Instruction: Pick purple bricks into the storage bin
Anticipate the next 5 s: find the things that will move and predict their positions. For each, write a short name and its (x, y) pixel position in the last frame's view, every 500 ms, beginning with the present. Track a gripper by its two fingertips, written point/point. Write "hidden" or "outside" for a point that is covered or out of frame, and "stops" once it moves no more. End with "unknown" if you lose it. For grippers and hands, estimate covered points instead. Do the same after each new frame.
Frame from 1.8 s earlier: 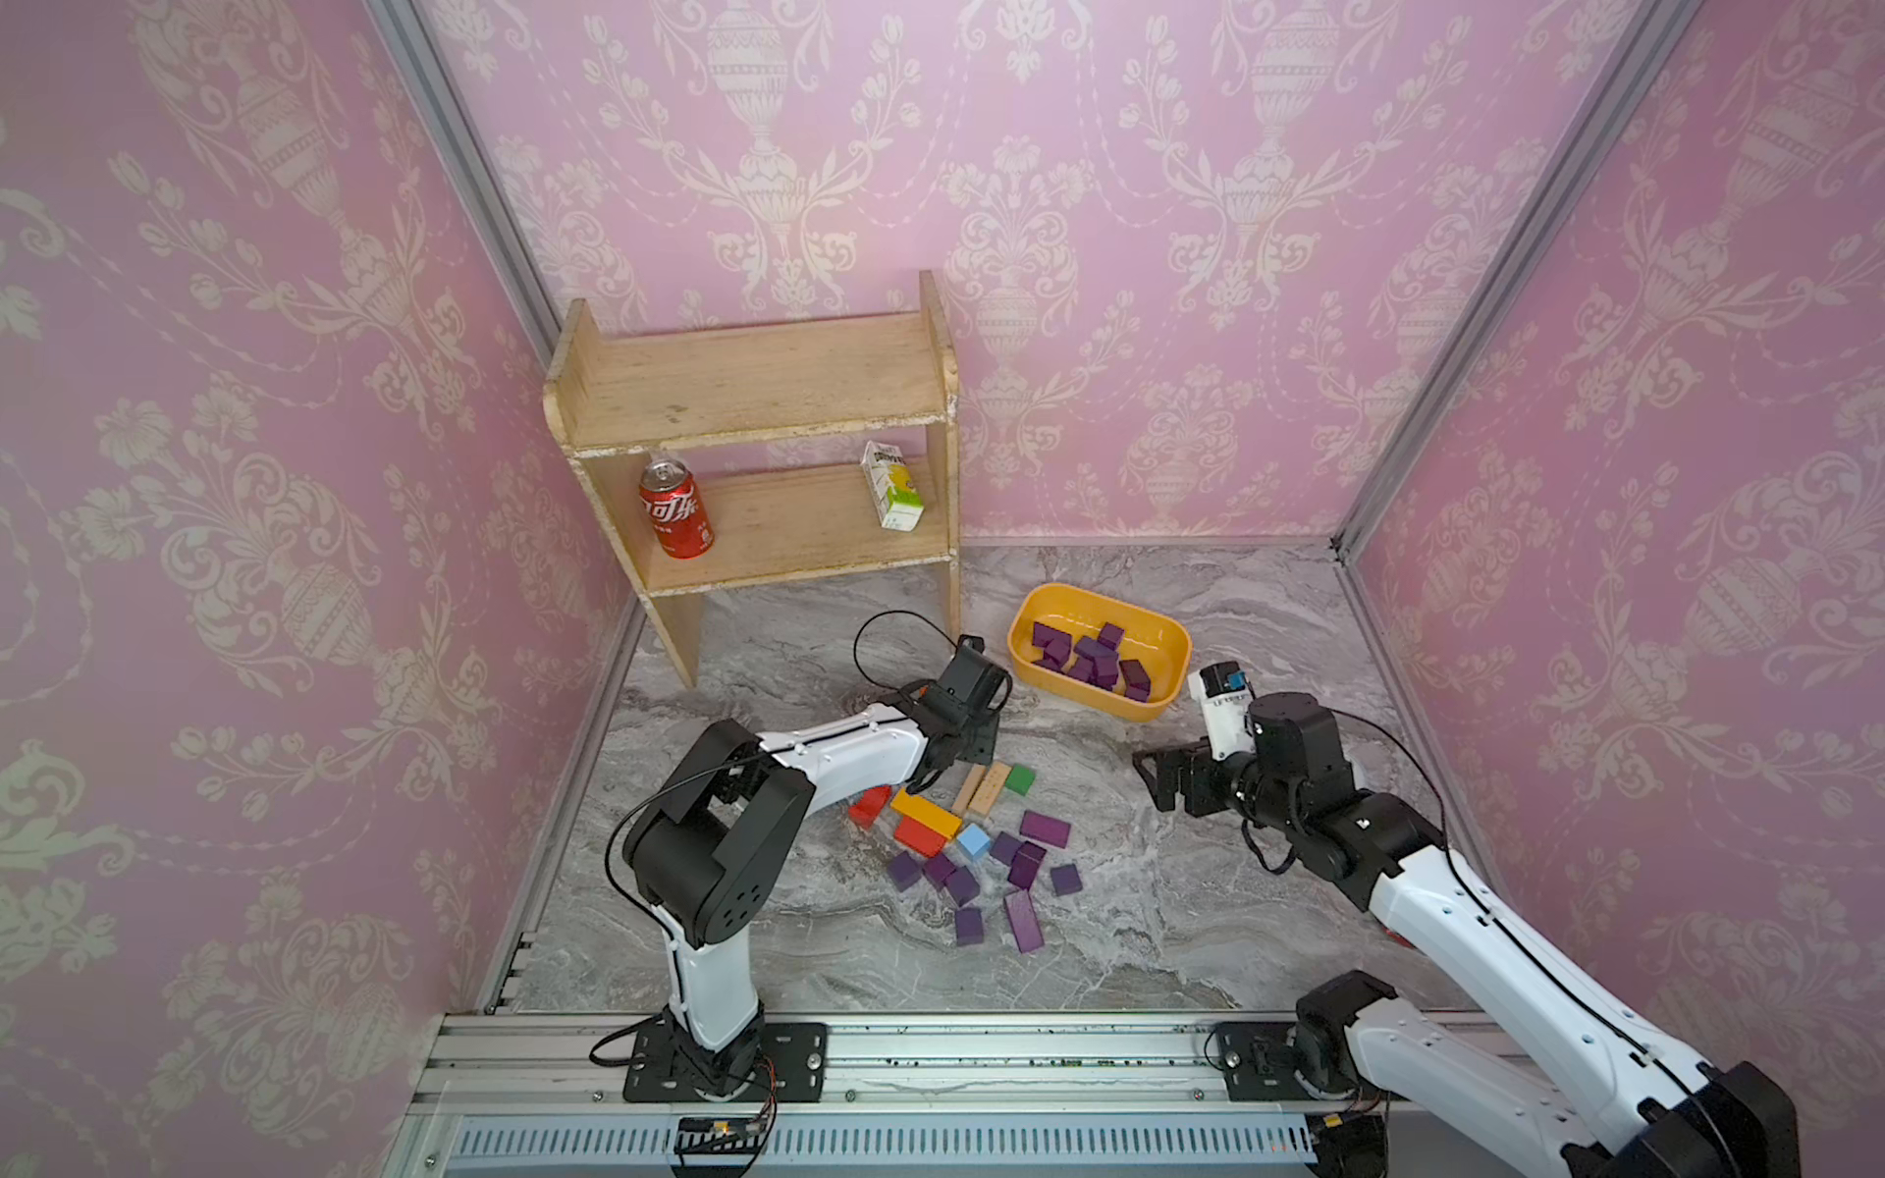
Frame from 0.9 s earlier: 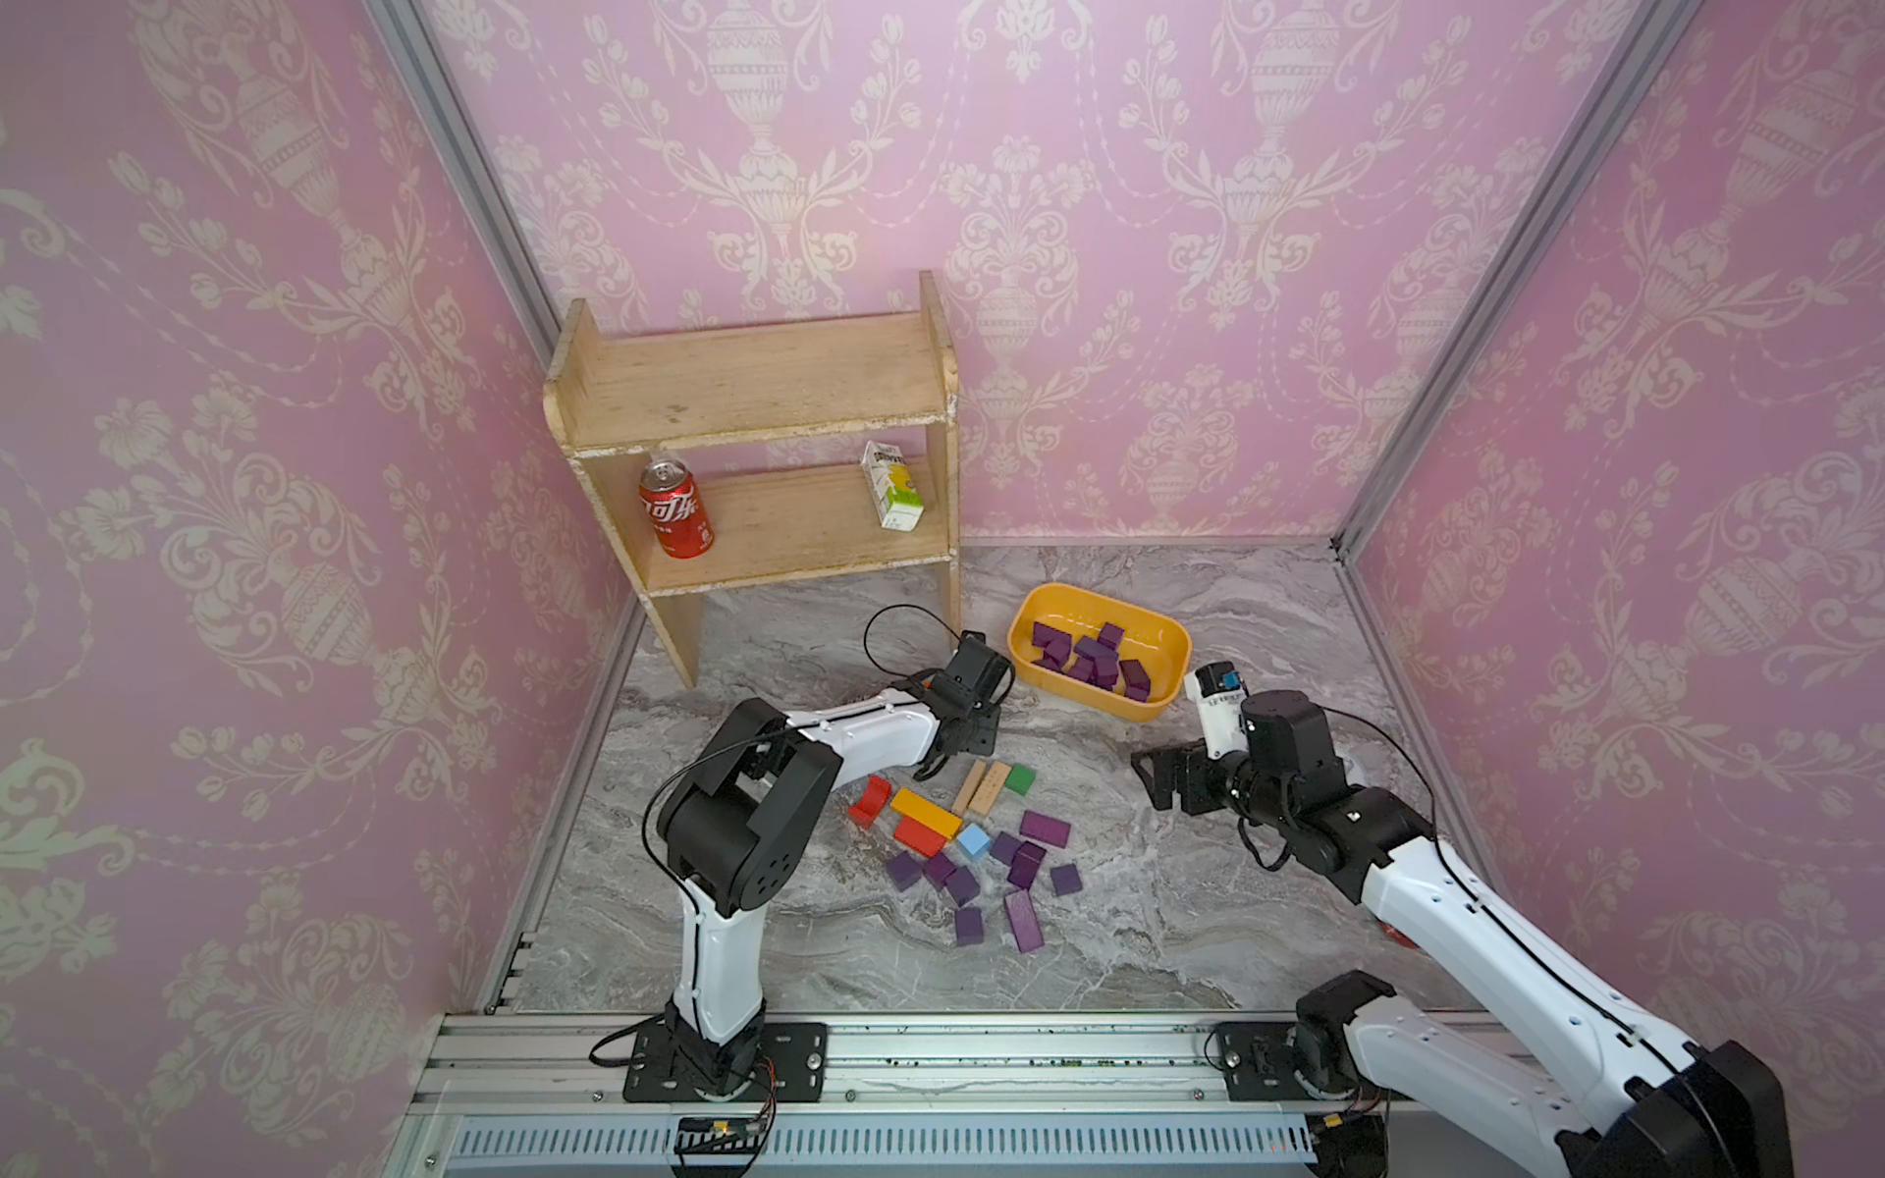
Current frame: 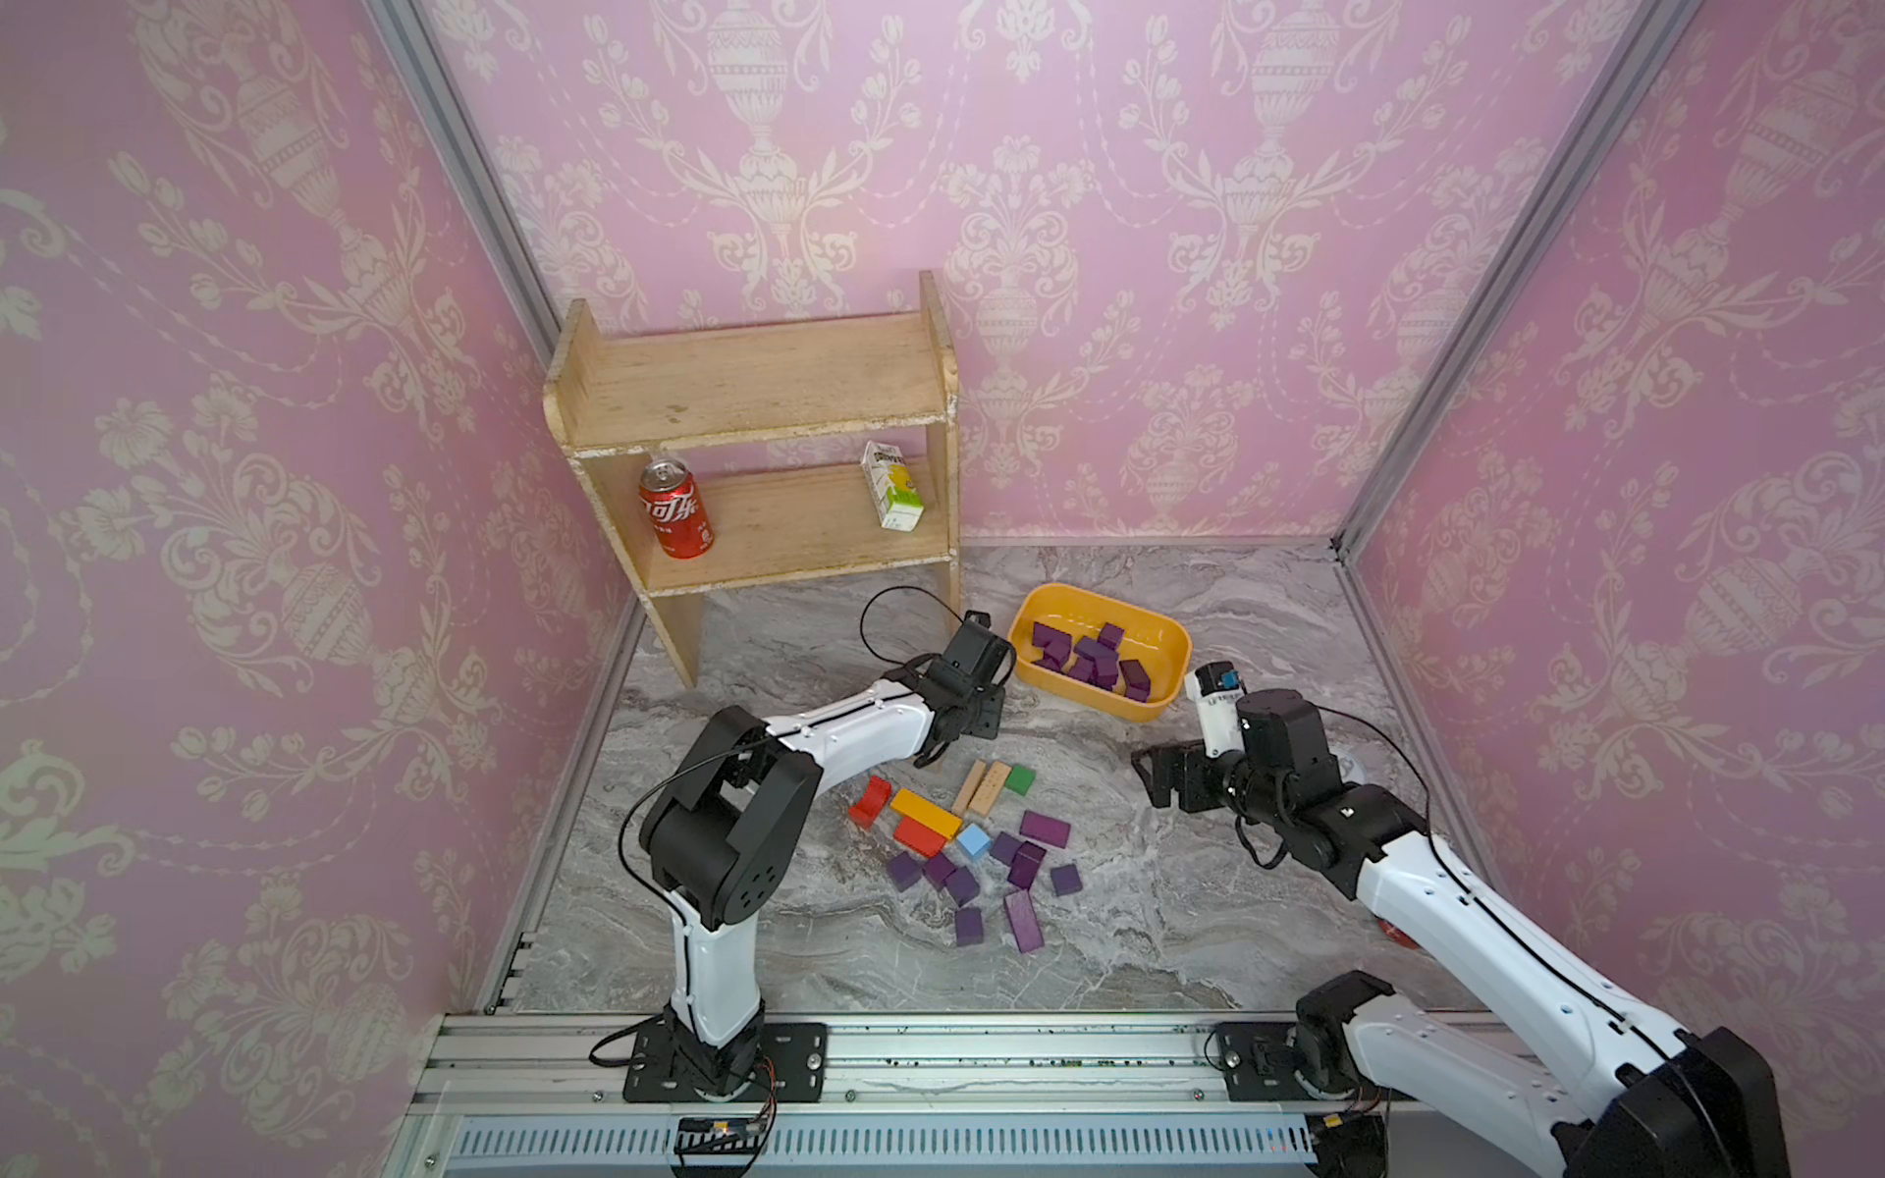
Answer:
robot's left gripper: (961, 699)/(983, 703) (1007, 640)/(1029, 646) (1047, 622)/(1068, 630) (1028, 613)/(1091, 640) (987, 629)/(1058, 655) (925, 676)/(999, 700) (881, 697)/(959, 715) (874, 697)/(952, 715) (858, 710)/(937, 726) (827, 743)/(909, 754) (822, 764)/(902, 770)
robot's right gripper: (1133, 757)/(1198, 745) (1133, 760)/(1198, 753) (1127, 768)/(1192, 762) (1125, 768)/(1192, 762) (1125, 772)/(1191, 766) (1122, 776)/(1187, 770) (1122, 781)/(1187, 776) (1121, 786)/(1185, 780) (1118, 788)/(1180, 782) (1108, 826)/(1159, 815) (1088, 870)/(1131, 857)

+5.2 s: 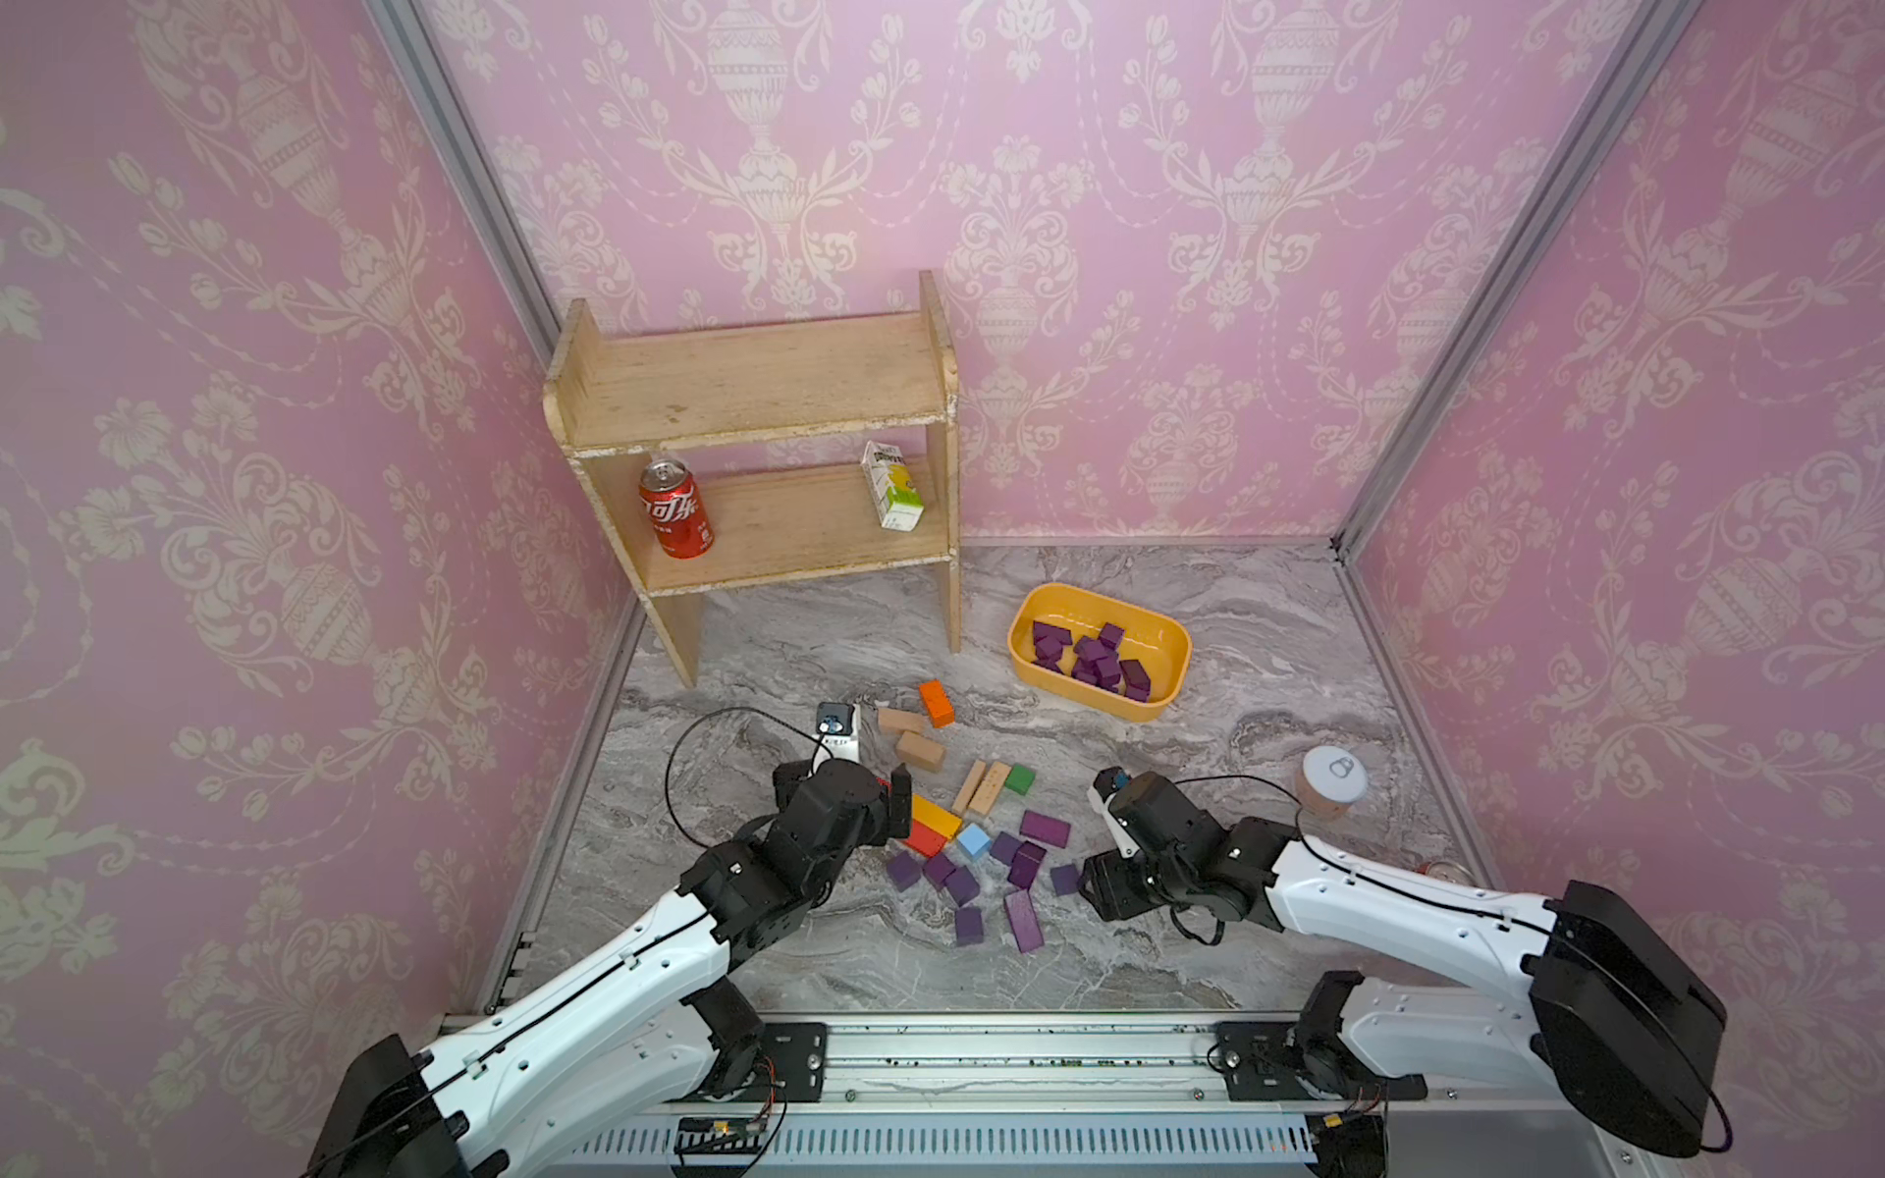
purple cube: (1066, 878) (1066, 878) hidden hidden hidden hidden hidden (1043, 660) stops
robot's left gripper: (823, 763)/(903, 769) (820, 768)/(900, 775) (816, 769)/(897, 773) (816, 771)/(896, 775) (819, 767)/(900, 770) (820, 769)/(900, 773) (824, 766)/(904, 773) (838, 753)/(917, 765) (838, 758)/(916, 771) (842, 750)/(920, 760) (873, 761)/(948, 769)
robot's right gripper: (1080, 887)/(1122, 871) (1058, 881)/(1094, 865) (1056, 881)/(1086, 867) (1059, 871)/(1082, 860) (1044, 678)/(1068, 674) (1034, 632)/(1083, 628) (1075, 663)/(1127, 657) (1111, 740)/(1165, 732) (1099, 794)/(1150, 781) (1078, 816)/(1125, 801) (1066, 827)/(1110, 811)

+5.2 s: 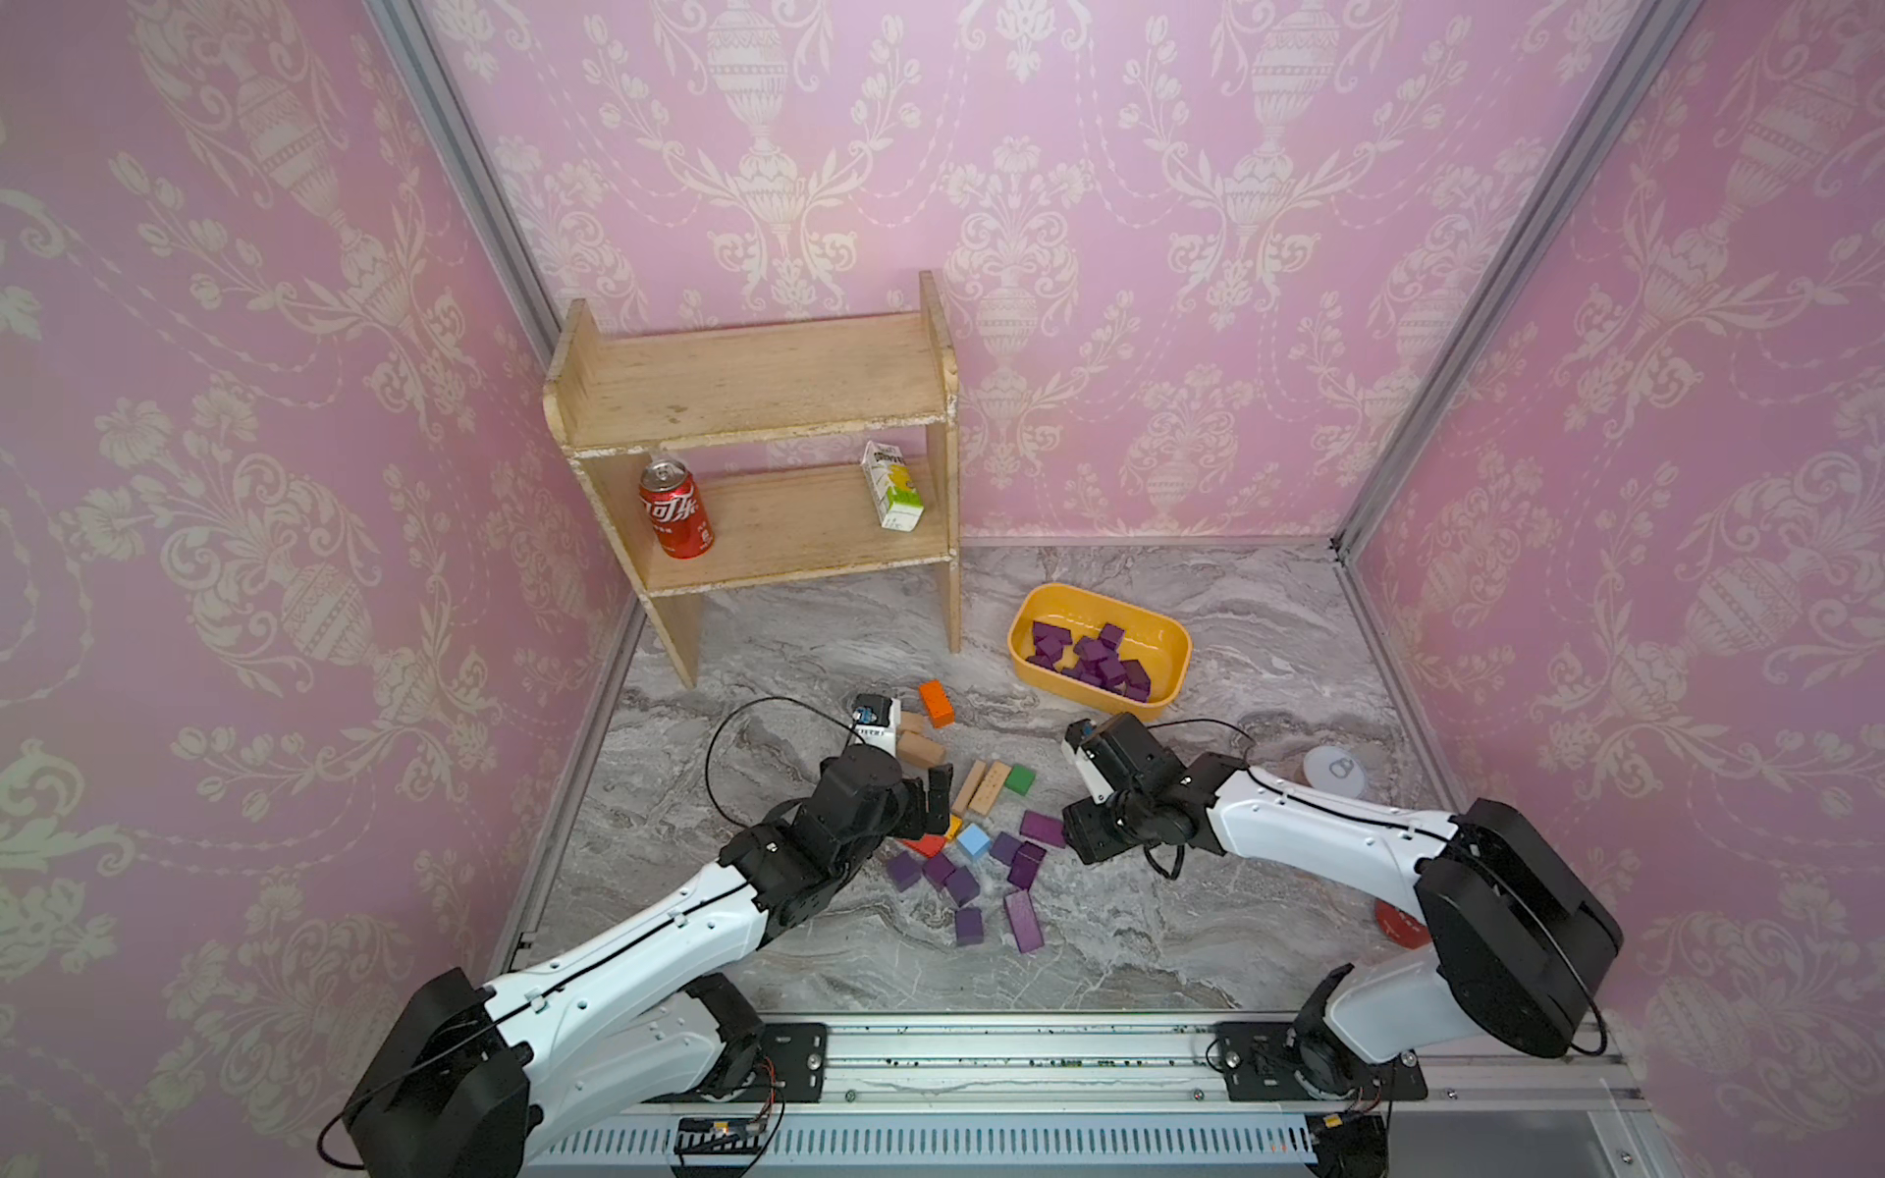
purple rectangular brick: (1046, 828) (1046, 828) (1046, 828) (1043, 825) hidden hidden hidden hidden (1104, 618) (1085, 622) (1072, 624)
robot's right gripper: (1066, 835)/(1105, 817) (1052, 833)/(1086, 813) (1047, 846)/(1073, 827) (1034, 836)/(1065, 813) (1022, 815)/(1040, 802) (1026, 808)/(1044, 796) (1043, 792)/(1062, 782) (1052, 732)/(1072, 723) (1095, 596)/(1116, 592) (1106, 586)/(1151, 582) (1108, 683)/(1152, 681)

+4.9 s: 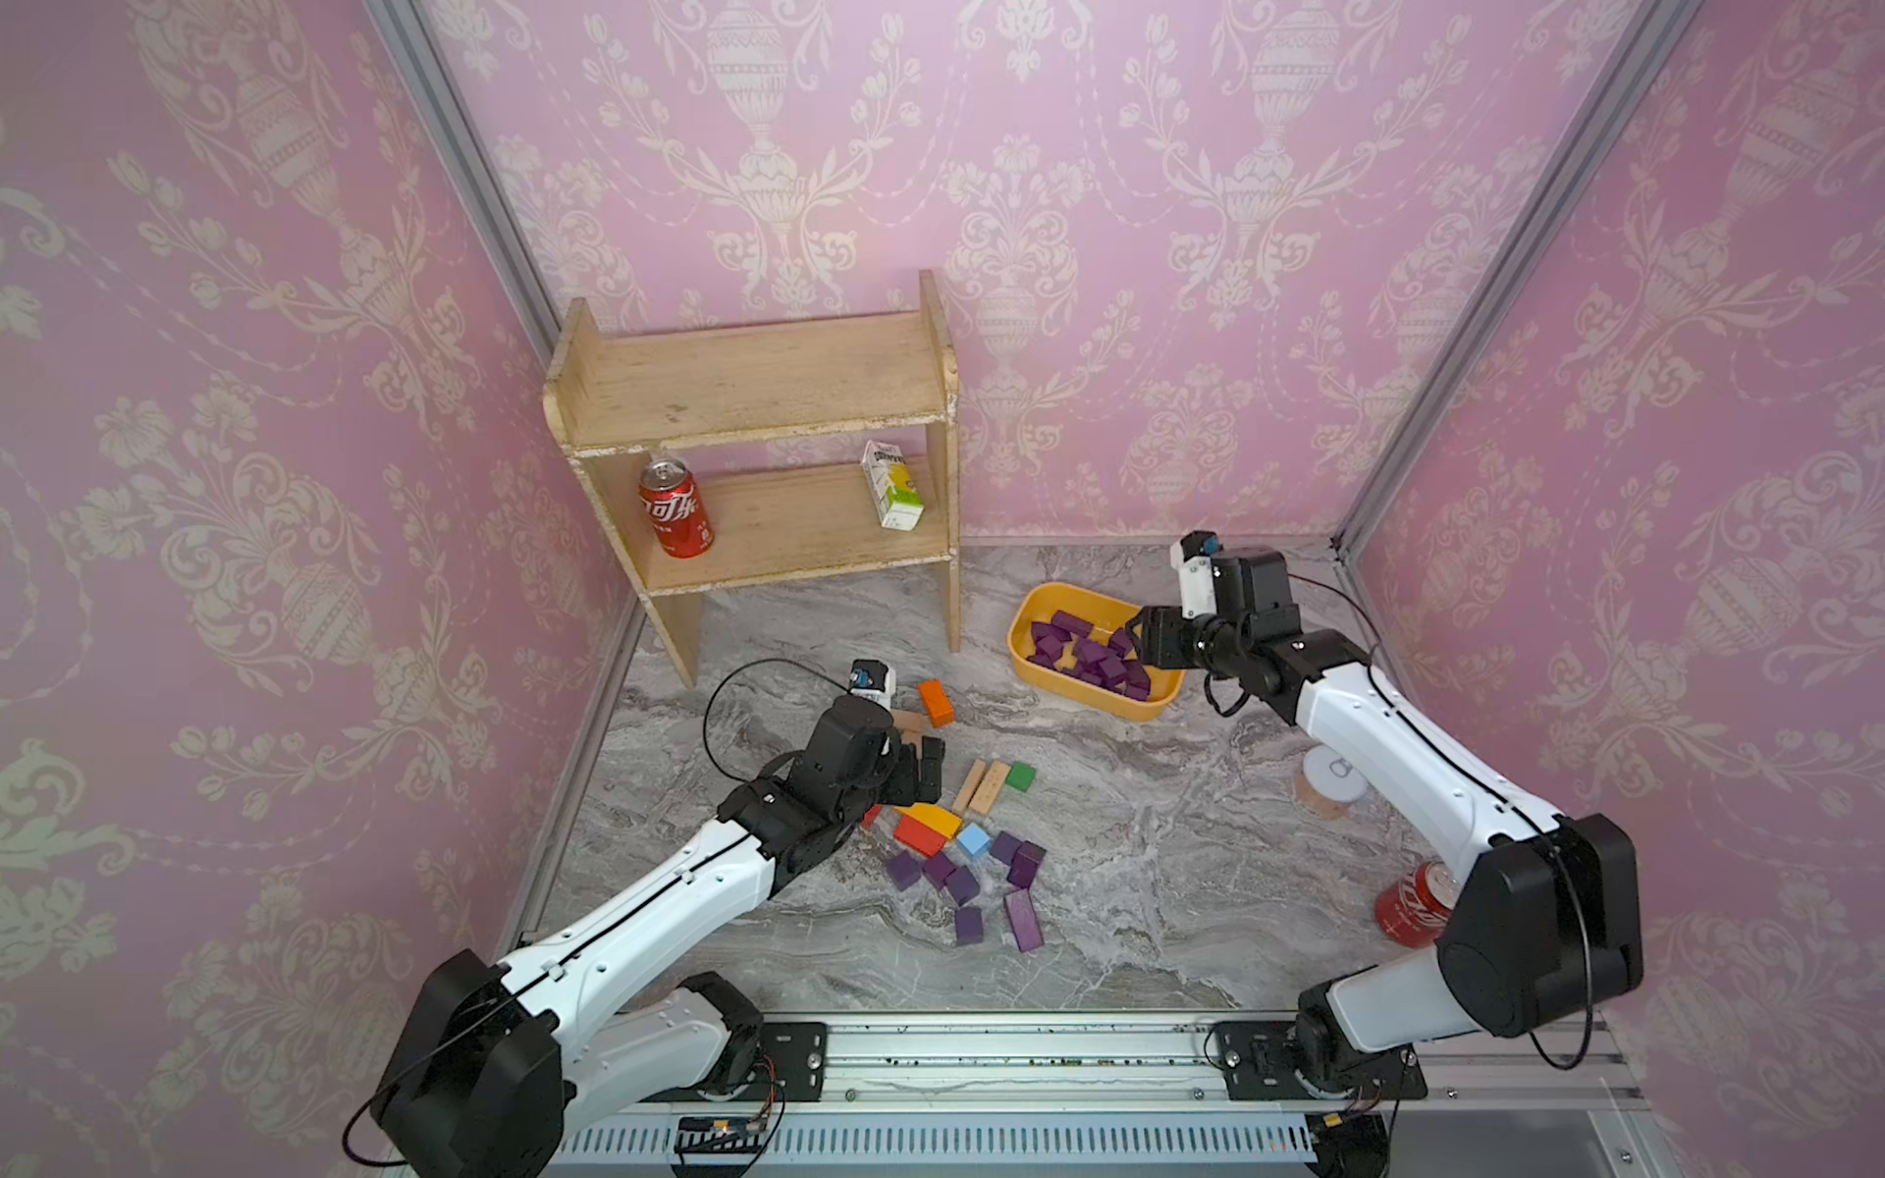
dark purple brick: (1025, 863) (1025, 863) (1025, 863) (1025, 863) (1025, 863) (1025, 863) hidden hidden hidden hidden (1152, 680)
robot's left gripper: (868, 741)/(942, 748) (844, 774)/(919, 780) (842, 791)/(916, 791) (840, 783)/(914, 785) (828, 784)/(902, 785) (824, 789)/(899, 790) (820, 792)/(895, 793) (820, 793)/(896, 794) (823, 786)/(899, 787) (825, 783)/(901, 786) (828, 762)/(904, 766)
robot's right gripper: (1126, 628)/(1172, 627) (1071, 791)/(1115, 781) (1054, 855)/(1099, 849) (1026, 852)/(1066, 850) (1015, 856)/(1056, 855) (1007, 861)/(1047, 860) (1025, 857)/(1059, 855) (1027, 845)/(1051, 843) (1048, 738)/(1072, 739) (1103, 653)/(1126, 658) (1113, 624)/(1181, 638)

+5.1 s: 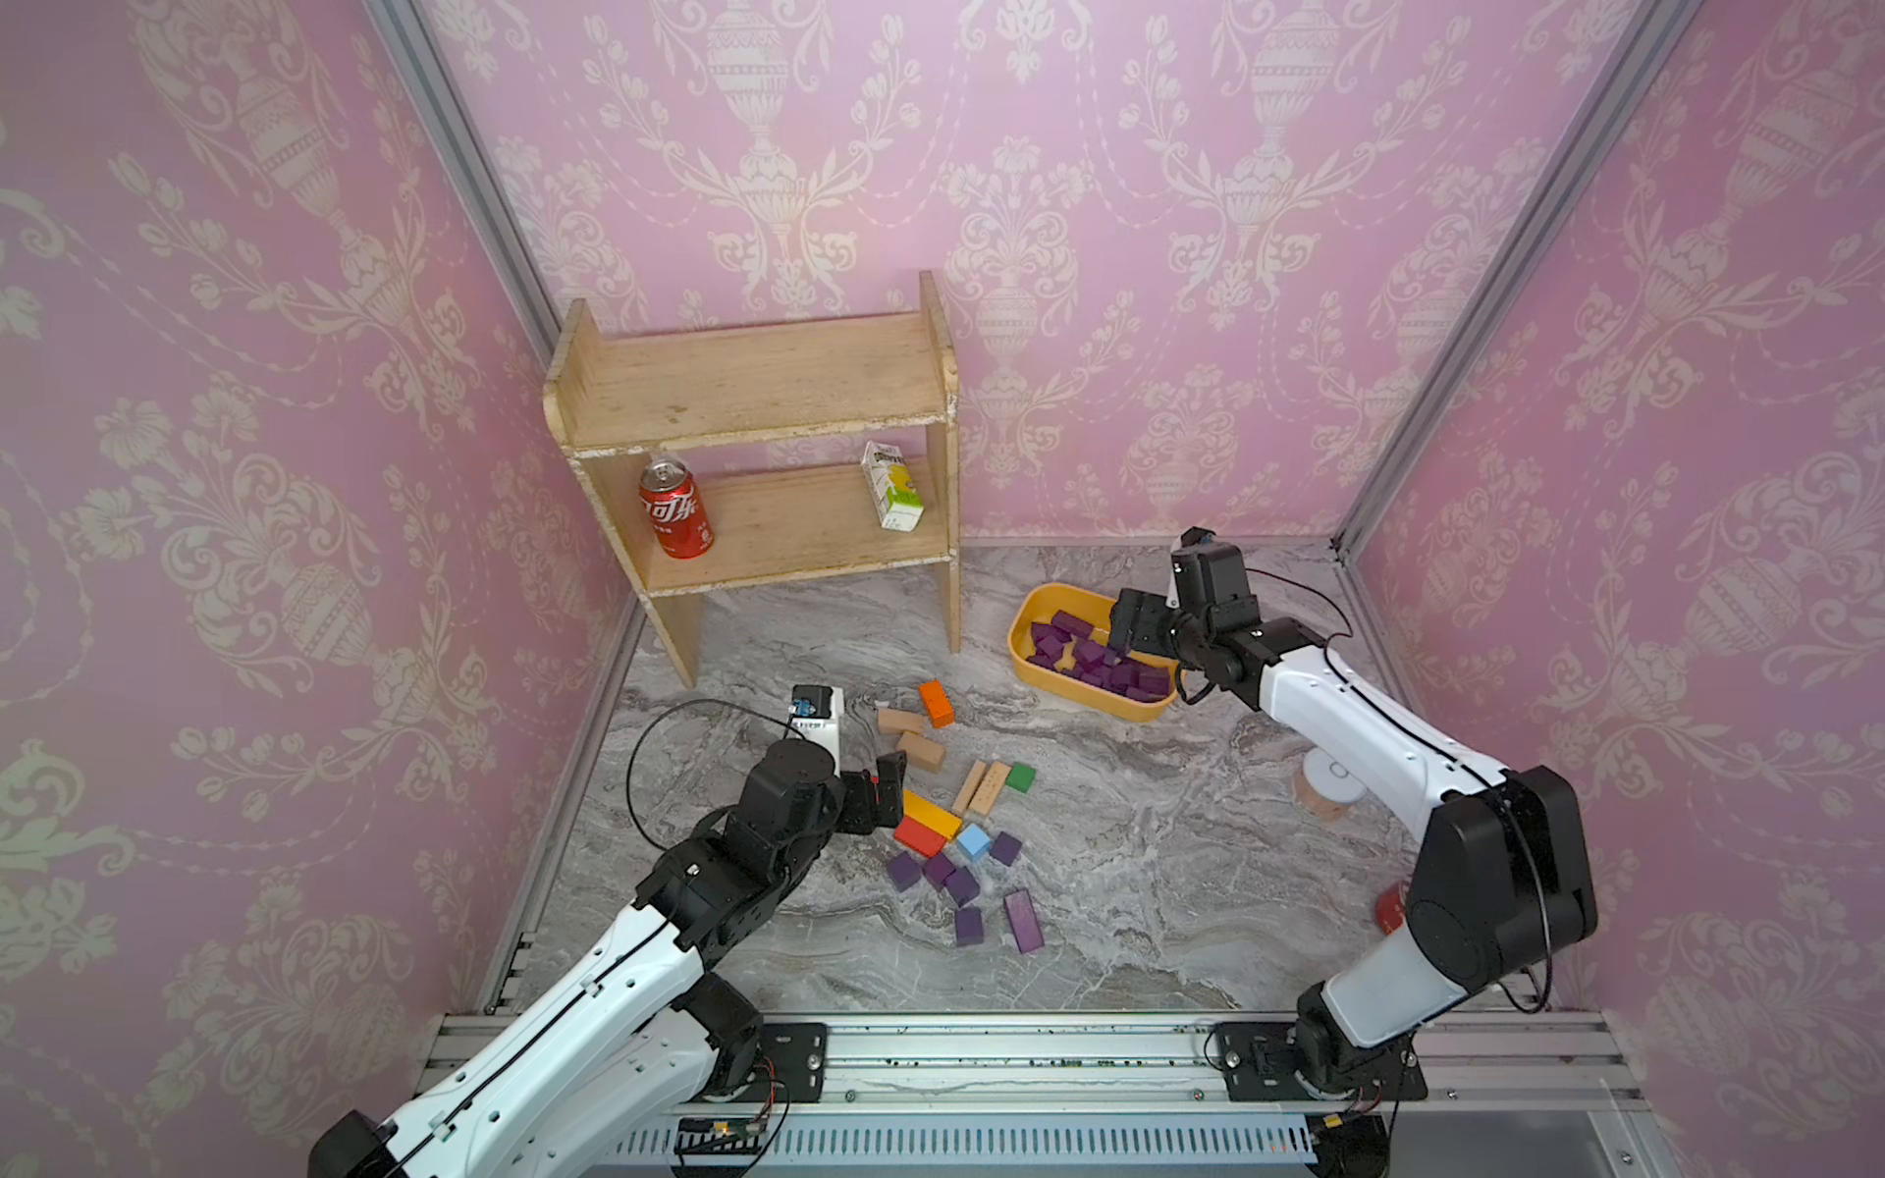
robot's left gripper: (826, 752)/(904, 757) (846, 753)/(923, 763) (897, 829)/(971, 850) (923, 901)/(984, 926) (952, 917)/(991, 931) (960, 910)/(992, 920) (958, 917)/(982, 926) (988, 820)/(1013, 829) (1058, 666)/(1081, 674) (1063, 630)/(1102, 645) (1043, 624)/(1109, 651)
robot's right gripper: (1114, 610)/(1181, 624) (1111, 716)/(1171, 720) (1125, 745)/(1187, 745) (1124, 751)/(1184, 750) (1131, 751)/(1184, 750) (1134, 752)/(1185, 752) (1135, 753)/(1186, 752) (1133, 758)/(1189, 757) stops

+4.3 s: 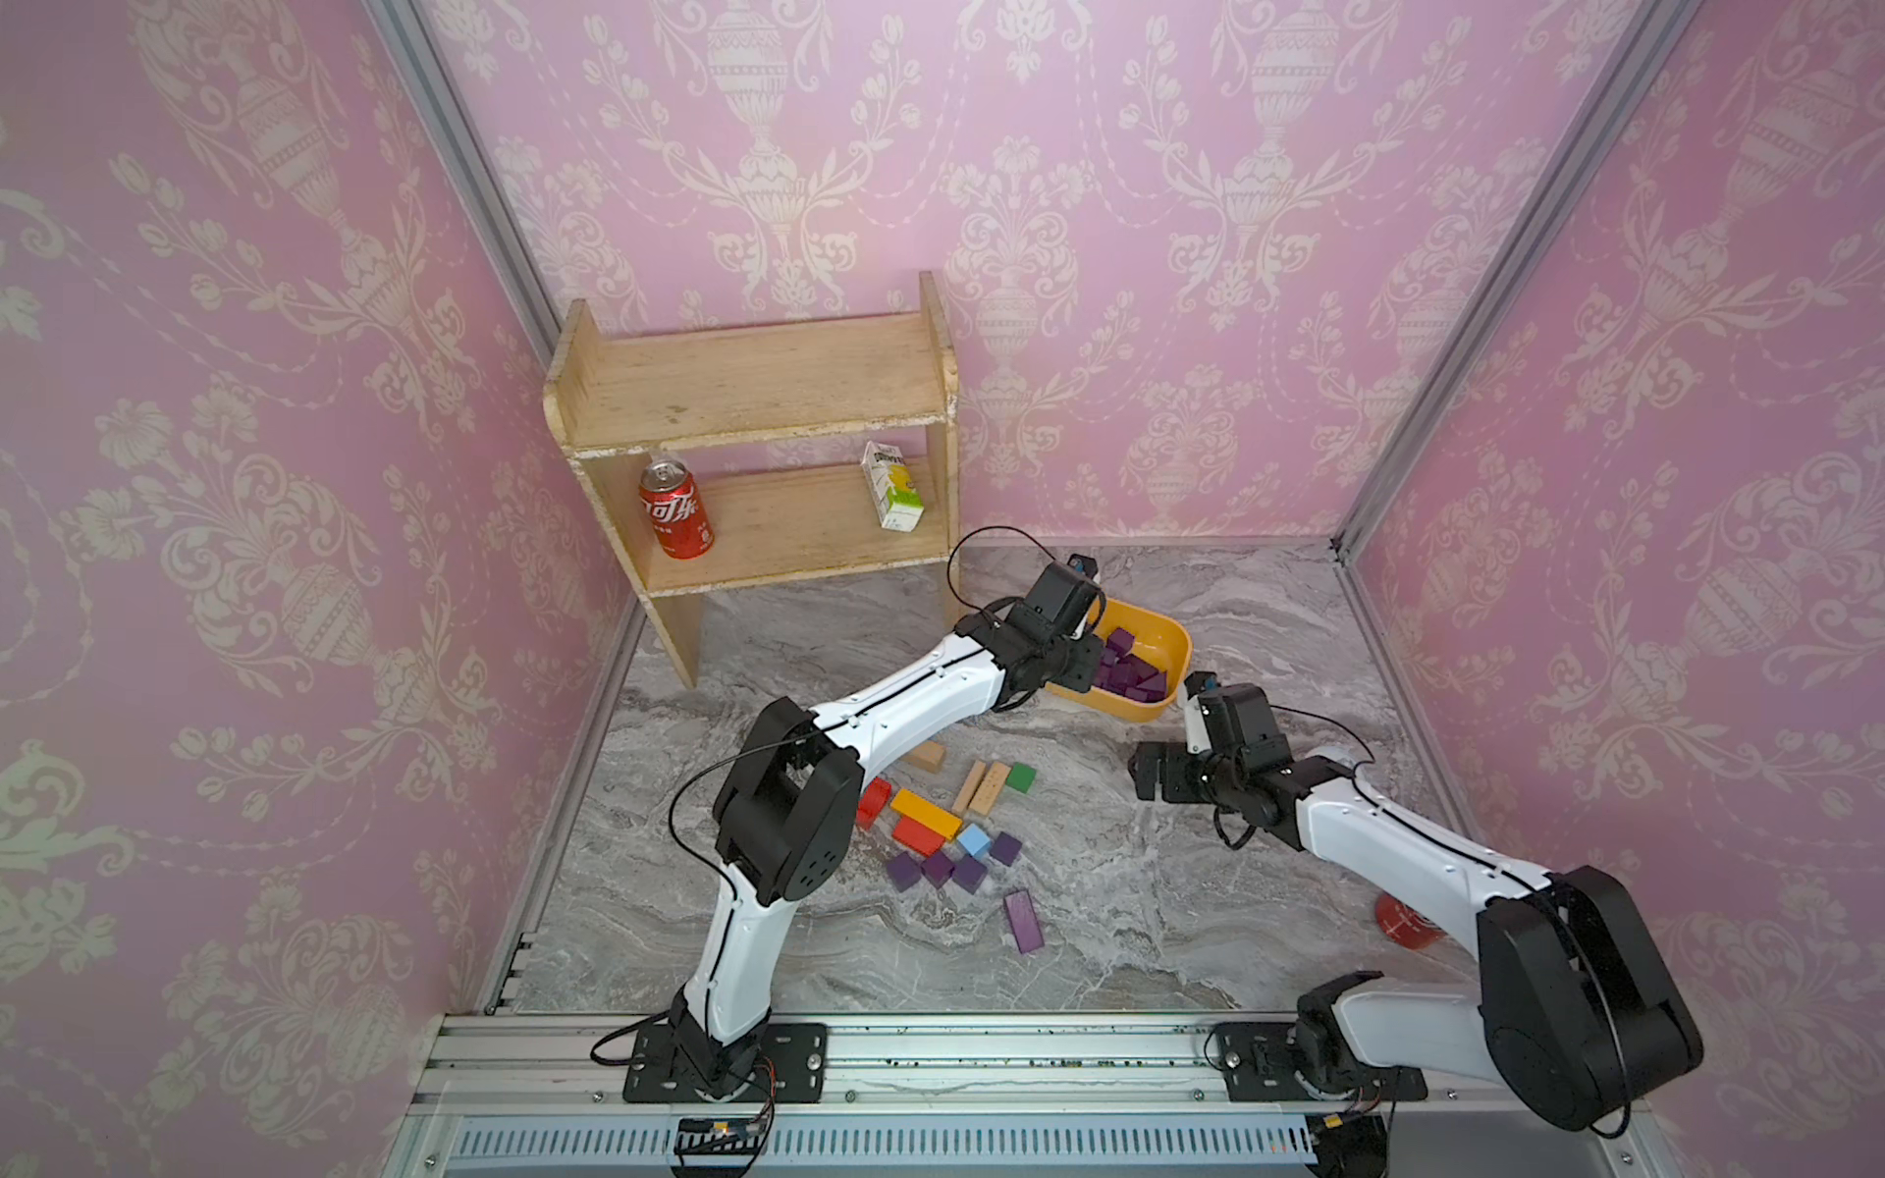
long purple brick: (1022, 919) (1022, 919) (1022, 919) (1022, 919) (1022, 919) (1022, 919) (1022, 919) hidden hidden (1096, 657) (1100, 661)
robot's left gripper: (1065, 645)/(1088, 653) (1049, 622)/(1115, 649) (1005, 630)/(1075, 657) (886, 683)/(965, 704) (832, 746)/(913, 759) (816, 764)/(897, 773) (808, 769)/(890, 778) (809, 773)/(891, 783) (811, 772)/(893, 782) stops
robot's right gripper: (1131, 763)/(1200, 764) (1125, 762)/(1193, 762) (1115, 769)/(1179, 768) (1091, 785)/(1153, 775) (1046, 857)/(1091, 835) (1023, 918)/(1067, 886) (1008, 920)/(1040, 896) (1008, 910)/(1027, 894) (1027, 789)/(1049, 781) (1075, 632)/(1097, 632) (1082, 622)/(1129, 622)

